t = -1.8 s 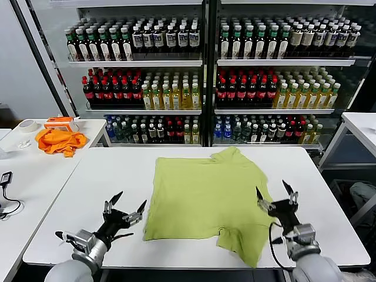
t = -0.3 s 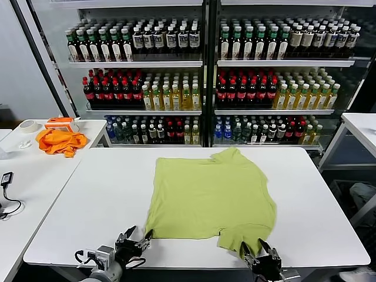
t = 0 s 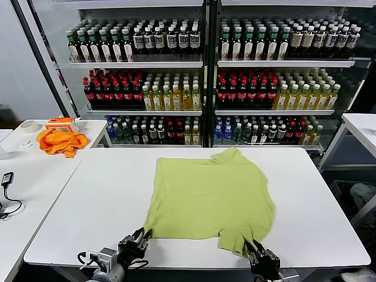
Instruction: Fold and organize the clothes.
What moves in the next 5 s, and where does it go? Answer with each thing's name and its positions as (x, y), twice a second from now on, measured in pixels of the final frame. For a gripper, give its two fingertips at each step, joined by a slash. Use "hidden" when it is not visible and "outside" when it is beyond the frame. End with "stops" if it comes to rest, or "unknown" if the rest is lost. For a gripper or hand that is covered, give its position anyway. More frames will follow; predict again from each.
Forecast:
robot's left gripper: (143, 234)/(149, 236) (145, 235)/(146, 235) (140, 245)/(141, 245) (136, 230)/(137, 230) (137, 215)/(139, 216) (141, 206)/(142, 206) (146, 200)/(147, 201) (138, 196)/(147, 198) (133, 204)/(152, 209) (134, 213)/(153, 217) (142, 217)/(150, 220)
robot's right gripper: (255, 245)/(251, 246) (257, 248)/(255, 248) (257, 244)/(255, 245) (252, 223)/(251, 224) (248, 213)/(247, 213) (250, 212)/(248, 213) (251, 211)/(250, 211) (263, 209)/(251, 212) (274, 216)/(251, 220) (270, 221)/(254, 224) (261, 225)/(258, 225)

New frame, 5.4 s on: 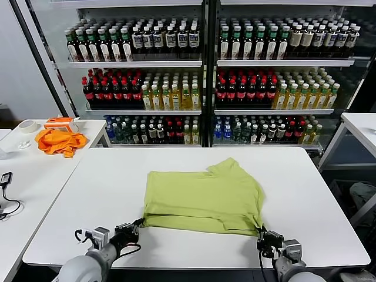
light green t-shirt: (205, 199) (199, 214) (199, 216) (199, 217) (199, 217) (199, 217) (199, 217) (199, 217) (199, 217) (197, 219) (196, 221)
robot's left gripper: (141, 225)/(142, 225) (130, 244)/(132, 244) (125, 236)/(133, 239) (117, 211)/(137, 219) (116, 193)/(136, 198) (122, 184)/(140, 188) (125, 185)/(143, 189) (127, 187)/(142, 191) (135, 191)/(139, 192) (135, 186)/(135, 187) (134, 192)/(135, 193)
robot's right gripper: (259, 230)/(257, 230) (257, 239)/(255, 240) (266, 236)/(253, 240) (271, 206)/(247, 212) (245, 176)/(224, 180) (233, 165)/(215, 168) (232, 169)/(214, 172) (230, 171)/(215, 173) (224, 173)/(220, 174) (226, 170)/(225, 170) (237, 180)/(235, 180)

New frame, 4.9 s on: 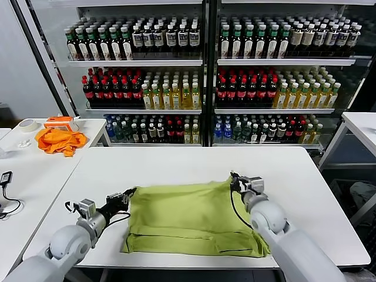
light green t-shirt: (196, 220) (195, 226) (196, 229) (196, 229) (196, 229) (196, 229) (196, 229) (197, 229) (198, 229) (196, 229) (179, 227)
robot's left gripper: (134, 189)/(135, 189) (133, 202)/(134, 202) (131, 209)/(132, 209) (132, 211)/(132, 211) (132, 213)/(134, 213) (123, 206)/(137, 211) (118, 212)/(140, 215) (118, 217)/(140, 217) (129, 220)/(141, 220) (134, 219)/(136, 219) (116, 212)/(118, 212)
robot's right gripper: (235, 176)/(234, 176) (242, 192)/(241, 192) (246, 201)/(244, 201) (247, 204)/(245, 205) (248, 210)/(244, 211) (261, 210)/(243, 214) (275, 203)/(250, 208) (276, 202)/(251, 207) (274, 203)/(250, 207) (274, 200)/(250, 204) (276, 197)/(251, 201)

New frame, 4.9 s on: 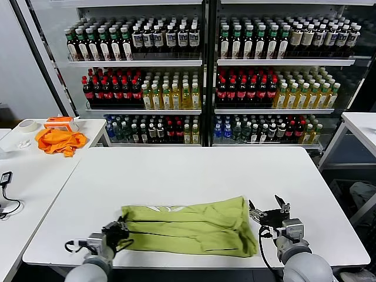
light green t-shirt: (190, 228) (133, 222) (140, 222) (151, 222) (152, 222) (154, 222) (155, 222) stops
robot's left gripper: (124, 214)/(126, 214) (70, 201)/(71, 202) (94, 200)/(96, 200) (138, 199)/(140, 199) (165, 202)/(166, 202) (173, 193)/(184, 191) (130, 194)/(151, 194) (104, 213)/(126, 213) (109, 213)/(131, 213) (119, 217)/(135, 217) (129, 218)/(132, 218)
robot's right gripper: (276, 197)/(251, 201) (275, 195)/(250, 199) (281, 195)/(255, 199) (288, 201)/(262, 204) (296, 204)/(269, 206) (294, 205)/(267, 206) (283, 200)/(258, 202) (279, 197)/(254, 199) stops

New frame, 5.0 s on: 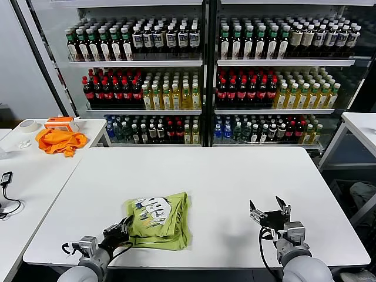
light green t-shirt: (157, 221) (107, 208) (56, 194) (97, 209) (132, 213) (149, 214) (154, 214) (154, 214) (154, 214) (163, 210) (175, 205)
robot's left gripper: (129, 218)/(132, 218) (112, 207)/(114, 207) (42, 181)/(44, 181) (95, 193)/(97, 193) (146, 199)/(148, 200) (169, 192)/(173, 193) (140, 173)/(157, 175) (94, 175)/(118, 180) (86, 179)/(111, 185) (85, 182)/(110, 188) (82, 182)/(107, 188)
robot's right gripper: (277, 198)/(252, 201) (277, 193)/(252, 196) (274, 189)/(249, 192) (279, 190)/(254, 193) (283, 191)/(258, 194) (283, 188)/(257, 191) (260, 187)/(237, 192) (211, 199)/(190, 205) (194, 205)/(174, 210) (187, 208)/(174, 210) (182, 205)/(180, 205)

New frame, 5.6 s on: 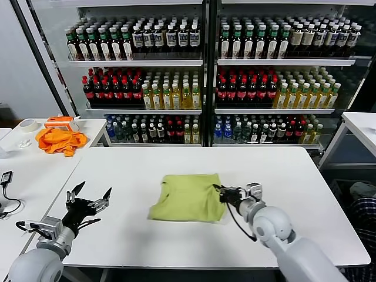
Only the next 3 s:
light green t-shirt: (189, 199) (200, 197) (211, 194) stops
robot's left gripper: (83, 182)/(108, 188) (85, 185)/(110, 190) (86, 180)/(111, 186) (93, 175)/(117, 182) (99, 170)/(124, 177) (99, 167)/(123, 174) (91, 164)/(116, 170)
robot's right gripper: (213, 186)/(211, 186) (232, 181)/(231, 181) (241, 179)/(236, 181) (267, 169)/(250, 175) (286, 165)/(264, 170) (294, 162)/(271, 167) (296, 161)/(272, 167)

